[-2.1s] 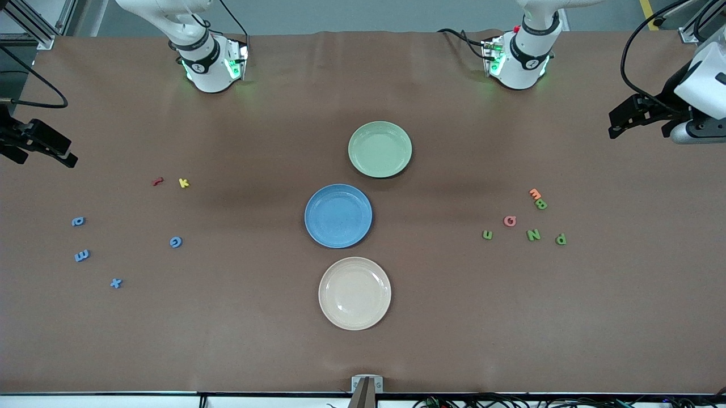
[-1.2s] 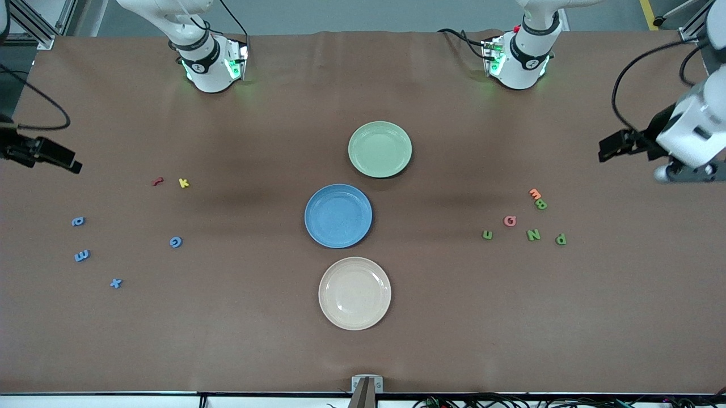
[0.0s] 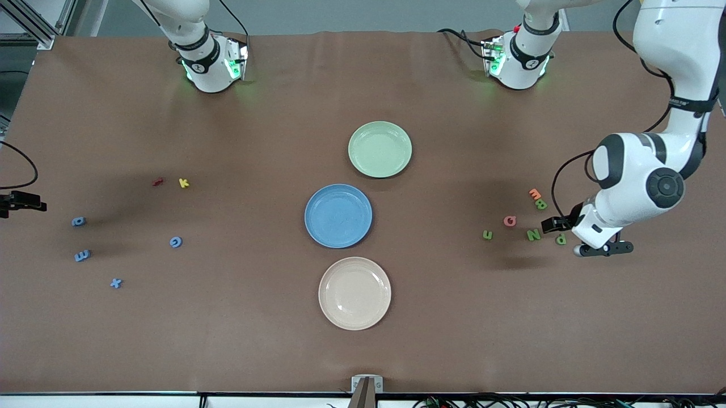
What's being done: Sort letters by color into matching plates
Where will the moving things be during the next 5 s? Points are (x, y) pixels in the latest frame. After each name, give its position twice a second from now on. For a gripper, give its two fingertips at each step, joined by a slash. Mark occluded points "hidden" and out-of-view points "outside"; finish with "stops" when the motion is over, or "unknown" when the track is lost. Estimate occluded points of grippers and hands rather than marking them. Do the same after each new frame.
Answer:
green letter N: (533, 235) (533, 235) (533, 235) (533, 235) (534, 226) (528, 213) (453, 185) (400, 165) hidden hidden (377, 147)
small blue looped letter: (78, 221) (78, 221) (78, 221) (78, 221) (78, 221) (78, 221) (78, 221) (86, 231) (107, 236) (190, 237) (271, 219)
robot's left gripper: (545, 231)/(573, 228) (532, 235)/(556, 232) (528, 237)/(548, 235) (530, 237)/(544, 236) (534, 239)/(544, 238) (527, 218)/(539, 216) (458, 191)/(469, 188) (400, 165)/(409, 161) (371, 148)/(381, 141) (376, 166)/(399, 151) (433, 203)/(459, 198)
robot's right gripper: (8, 215)/(44, 208) (29, 215)/(62, 210) (54, 228)/(85, 222) (58, 226)/(87, 221) (62, 224)/(89, 219) (68, 224)/(89, 220) (72, 225)/(84, 223) (77, 240)/(89, 236) (100, 244)/(113, 240) (178, 243)/(191, 242) (261, 219)/(274, 221)

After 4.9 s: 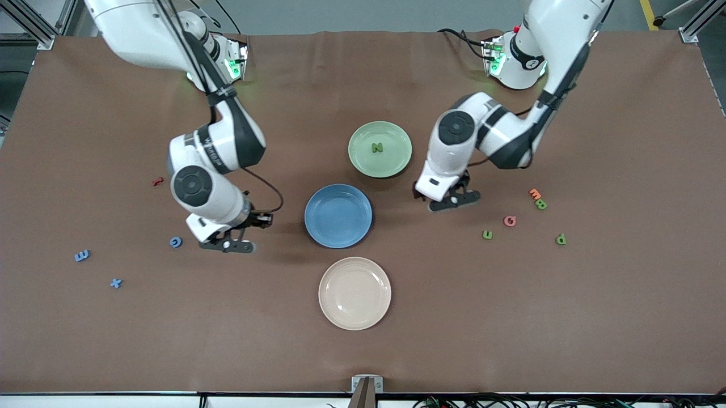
green letter U: (487, 235) hidden hidden hidden hidden hidden hidden hidden hidden (360, 155) (360, 155)
small blue looped letter: (264, 221) (310, 210) (341, 203) stops
robot's left gripper: (424, 199)/(451, 192) (470, 221)/(495, 223) (480, 236)/(500, 240) (478, 235)/(494, 239) (483, 231)/(491, 233) (442, 211)/(451, 212) (392, 177)/(400, 175) (373, 153)/(380, 150) (368, 149)/(381, 143) (376, 169)/(401, 155) (437, 198)/(463, 181)
robot's right gripper: (252, 223)/(264, 224) (306, 207)/(318, 209) (329, 206)/(340, 208) (337, 200)/(348, 202) (325, 199)/(353, 205) (255, 219)/(288, 221) (173, 246)/(207, 243) (141, 251)/(173, 244) (156, 244)/(186, 237) (160, 245)/(188, 239) (168, 246)/(180, 243)

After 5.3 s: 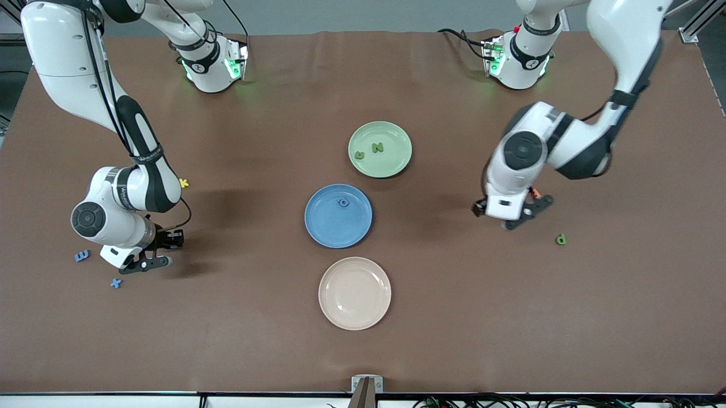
green letter B: hidden (541, 204) (541, 204) (541, 204) (541, 204) (541, 204) (542, 203) (528, 202) (481, 185) (414, 155) (376, 143)
blue letter G: (175, 241) (184, 239) (216, 231) (256, 225) (296, 219) (320, 215) stops
robot's left gripper: (482, 211)/(507, 195) (540, 220)/(564, 205) (541, 220)/(560, 206) (546, 215)/(563, 203) (539, 215)/(555, 204) (537, 213)/(551, 203) (542, 210)/(548, 206) (538, 214)/(545, 210) (483, 196)/(490, 191) (411, 161)/(418, 156) (383, 148)/(389, 143)
robot's right gripper: (168, 246)/(179, 243) (175, 245)/(186, 243) (206, 235)/(218, 233) (260, 220)/(271, 222) (294, 216)/(305, 218) (308, 215)/(318, 217) (311, 214)/(321, 216) (304, 212)/(329, 216) (278, 218)/(308, 222) (205, 244)/(236, 243) (132, 261)/(164, 255)

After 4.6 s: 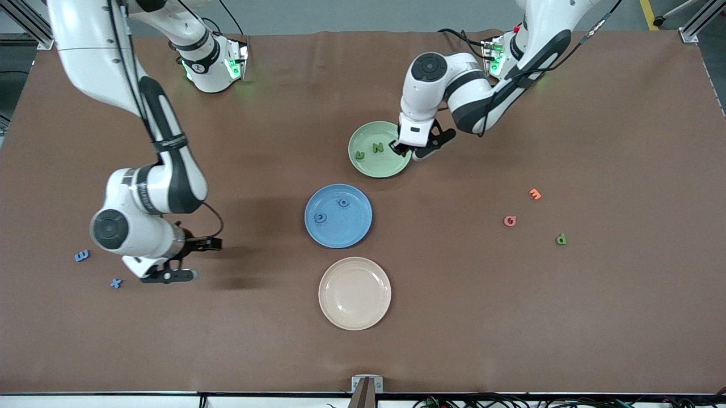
green letter B: (397, 147) (372, 142) (370, 143) hidden (379, 146) stops
robot's left gripper: (402, 155)/(410, 150) (376, 146)/(382, 141) (373, 146)/(380, 141) (374, 152)/(386, 143) (388, 174)/(406, 154) (444, 214)/(463, 194) (508, 232)/(533, 220) (543, 239)/(570, 234) (551, 240)/(575, 238) (558, 240)/(579, 238) (559, 241)/(579, 240)
robot's right gripper: (184, 250)/(215, 248) (117, 262)/(149, 255) (84, 268)/(117, 259) (85, 284)/(117, 274) (93, 286)/(124, 277) (103, 288)/(124, 282) (107, 290)/(120, 286) (111, 290)/(117, 288) (106, 290)/(123, 285) (107, 283)/(125, 278) (110, 282)/(121, 278)

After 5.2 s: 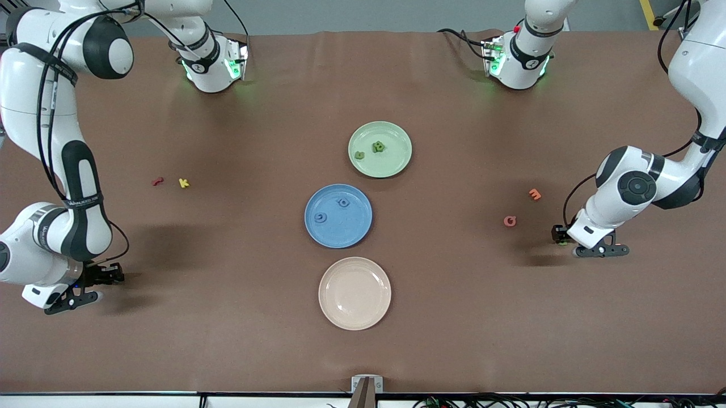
green letter P: (560, 239) (560, 239) (560, 240) (555, 238) (525, 225) (495, 212) (458, 193) (396, 159) (377, 152) (377, 159) hidden
robot's left gripper: (559, 241)/(579, 240) (556, 243)/(575, 242) (560, 245)/(570, 245) (561, 246)/(570, 245) (556, 246)/(565, 246) (520, 231)/(529, 230) (459, 199)/(467, 197) (399, 160)/(407, 157) (381, 151)/(388, 147) (366, 165)/(385, 156) (387, 216)/(413, 200)
robot's right gripper: (110, 282)/(121, 278) (114, 281)/(125, 277) (144, 273)/(155, 270) (220, 256)/(232, 256) (305, 232)/(316, 234) (329, 231)/(339, 234) (322, 227)/(347, 234) (276, 216)/(308, 225) (183, 222)/(217, 225) (82, 234)/(115, 230) (54, 250)/(86, 235)

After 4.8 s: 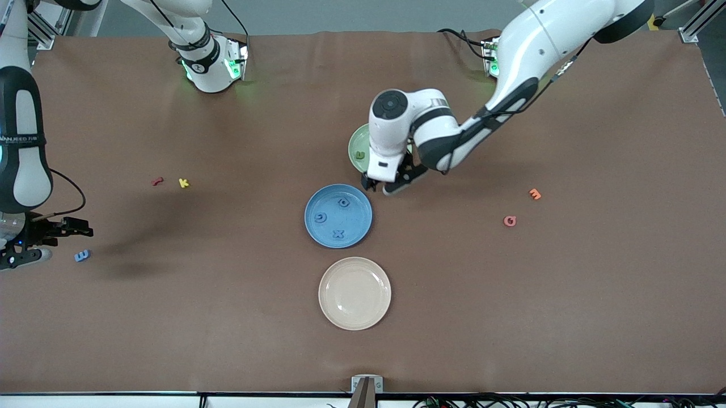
blue letter E: (82, 256) (82, 256) (82, 256) (82, 256) (79, 258) (81, 259) (85, 261) (87, 262) hidden hidden (343, 216)
robot's left gripper: (373, 188)/(398, 174) (415, 242)/(443, 226) (493, 269)/(527, 254) (539, 270)/(576, 258) (592, 253)/(631, 243) (630, 220)/(668, 210) (656, 195)/(697, 187) (658, 170)/(700, 161) (646, 154)/(691, 146) (621, 136)/(668, 132) (603, 131)/(651, 129)
robot's right gripper: (57, 243)/(90, 234) (44, 262)/(74, 243) (50, 266)/(80, 248) (62, 268)/(90, 251) (67, 267)/(90, 253) (72, 265)/(84, 258) (78, 270)/(90, 262) (93, 262)/(106, 255) (158, 235)/(172, 232) (257, 214)/(271, 216) (318, 214)/(331, 217)

